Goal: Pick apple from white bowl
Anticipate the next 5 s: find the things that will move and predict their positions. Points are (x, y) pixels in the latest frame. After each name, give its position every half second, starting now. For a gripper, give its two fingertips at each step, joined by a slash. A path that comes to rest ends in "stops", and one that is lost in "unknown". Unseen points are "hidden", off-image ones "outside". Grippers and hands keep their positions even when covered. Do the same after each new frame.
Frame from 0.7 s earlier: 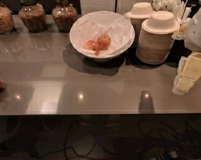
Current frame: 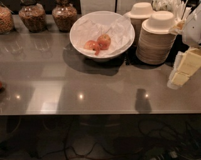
robot gripper: (171, 87)/(170, 31) (155, 74)/(155, 24) (138, 62)/(141, 17) (124, 52)/(129, 10) (113, 46)/(121, 4) (106, 43)/(116, 1) (107, 43)/(113, 3) (108, 44)/(109, 6) (111, 45)/(107, 11) (111, 46)/(107, 20) (111, 49)/(108, 22)

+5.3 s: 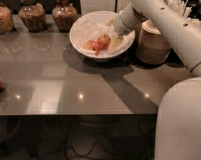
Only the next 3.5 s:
robot gripper: (111, 50)/(106, 24) (108, 49)/(105, 28) (105, 49)/(103, 30) (104, 49)/(103, 31) (104, 49)/(102, 33) (104, 50)/(102, 34) (105, 49)/(103, 32) (106, 48)/(105, 30)

